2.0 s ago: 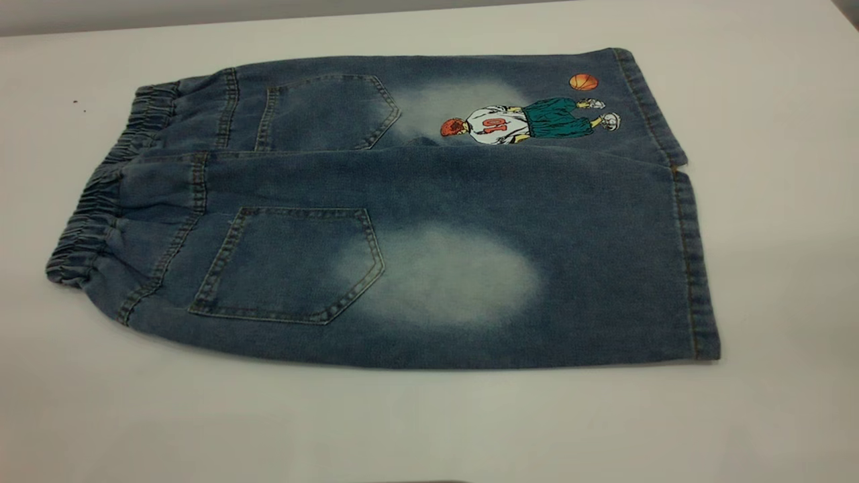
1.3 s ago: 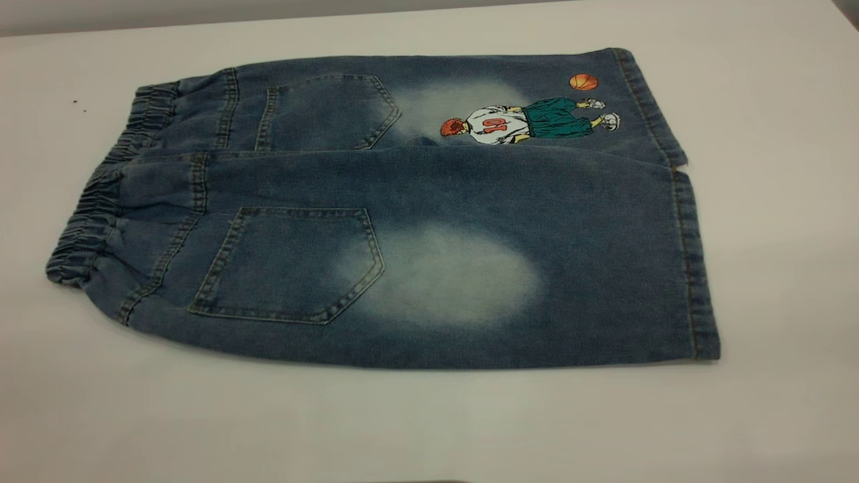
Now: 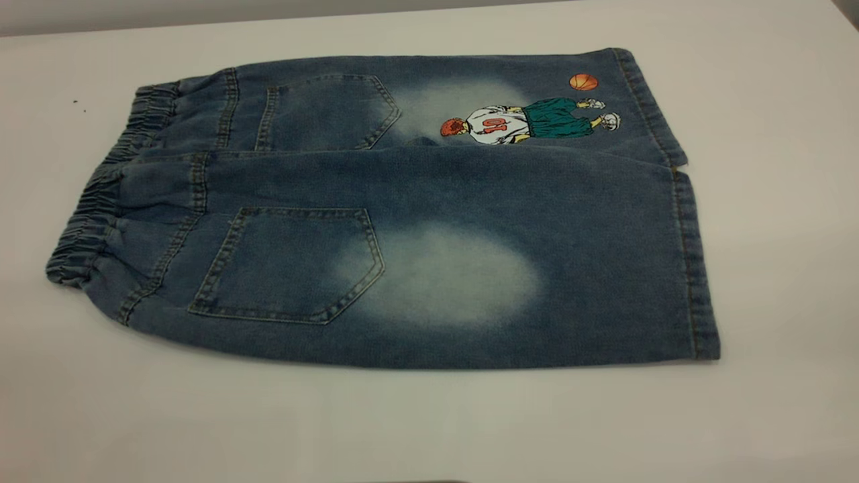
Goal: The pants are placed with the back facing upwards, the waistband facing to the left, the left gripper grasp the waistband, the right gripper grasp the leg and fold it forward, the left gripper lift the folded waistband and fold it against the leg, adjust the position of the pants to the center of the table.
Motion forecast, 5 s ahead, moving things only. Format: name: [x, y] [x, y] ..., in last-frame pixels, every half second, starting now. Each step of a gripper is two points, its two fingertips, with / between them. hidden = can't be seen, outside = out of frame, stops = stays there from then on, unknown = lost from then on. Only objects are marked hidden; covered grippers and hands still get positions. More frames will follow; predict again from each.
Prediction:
left gripper: outside outside outside [71, 235]/[1, 239] [90, 268]/[13, 280] [99, 270]/[46, 278] [111, 255]/[99, 255] [97, 212]/[86, 212] [89, 194]/[78, 195] stops
right gripper: outside outside outside outside outside outside outside outside [712, 261]/[741, 288] [657, 353]/[680, 375] [657, 354]/[675, 370]

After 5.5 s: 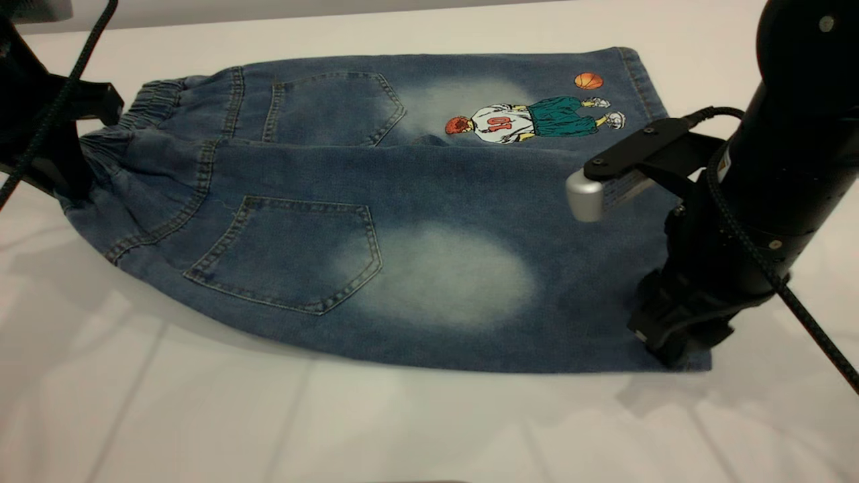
blue denim pants: [405, 207] [404, 173] [403, 138] [399, 119] [394, 109] stops
left gripper: [87, 199]/[77, 200] [91, 156]/[80, 159] [95, 114]/[83, 118] [125, 74]/[87, 93] [173, 38]/[90, 78] [192, 20]/[102, 65] [191, 15]/[120, 53] [191, 10]/[139, 40] outside [125, 65]/[61, 57] [167, 79]/[116, 83]
right gripper: [656, 354]/[670, 365] [657, 236]/[669, 244] [657, 117]/[669, 123] [645, 59]/[656, 64] [624, 41]/[635, 45] [619, 33]/[642, 38] [623, 33]/[668, 39] [627, 32]/[694, 40] [509, 45]/[578, 39] [390, 74]/[461, 57] [391, 77]/[455, 62]

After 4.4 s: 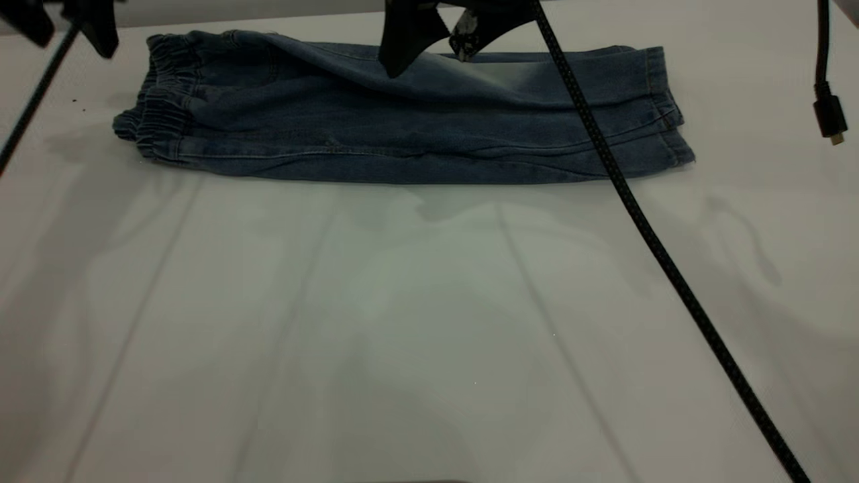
blue denim pants: [396, 111] [394, 110] [387, 104] [380, 98] [376, 91] [380, 93] [395, 97] [429, 100] [455, 102] [465, 106] [471, 114]
left gripper: [110, 58]/[44, 46] [168, 84]/[114, 88] [163, 59]/[124, 63] [159, 35]/[135, 39] outside outside outside outside outside outside outside
right gripper: [391, 76]/[462, 59] [390, 72]/[458, 56] [394, 96]/[445, 83] [399, 121]/[433, 110] [376, 152]/[397, 143] [321, 100]/[363, 92] [424, 57]/[486, 46] outside outside outside outside

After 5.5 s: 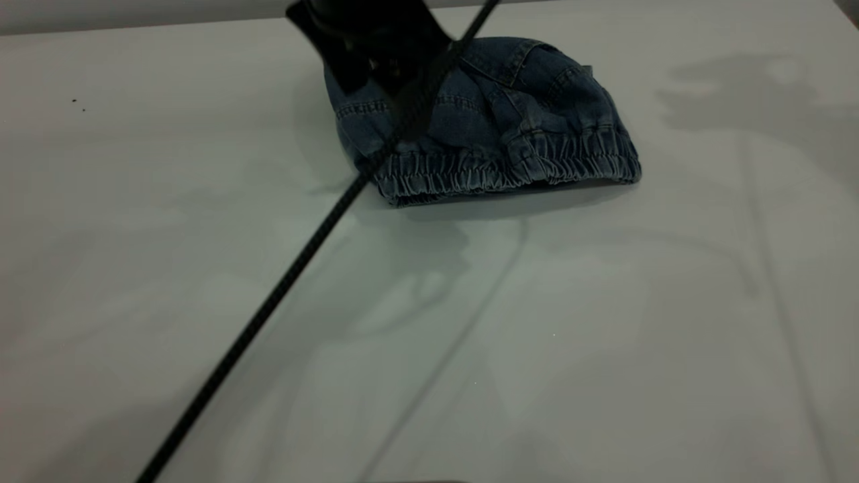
blue denim pants: [476, 121] [476, 121] [477, 121] [475, 116] [471, 102] [490, 100] [495, 99] [501, 111] [495, 113] [458, 127] [420, 149]
left gripper: [413, 138]/[349, 94] [396, 200]/[340, 155] [390, 212]/[356, 182] [390, 172]/[379, 164] [441, 32]/[430, 25] [507, 48]/[495, 41] [540, 56]/[523, 48] outside [508, 79]/[484, 65] [460, 151]/[439, 132] [428, 142]/[395, 114]

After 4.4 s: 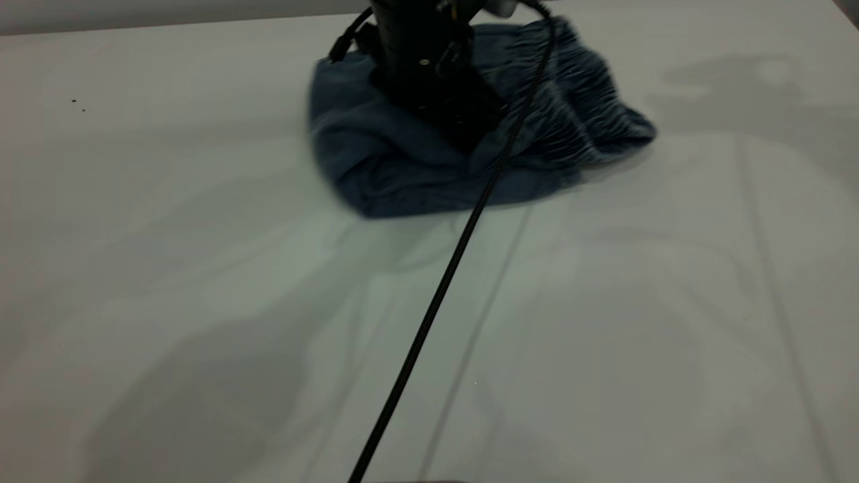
blue denim pants: [466, 122] [427, 145] [389, 168] stops
left gripper: [467, 153]/[448, 136] [434, 144]/[404, 117] [401, 134]/[360, 99] [403, 189]/[359, 159] [392, 197]/[370, 165] outside outside outside outside outside outside

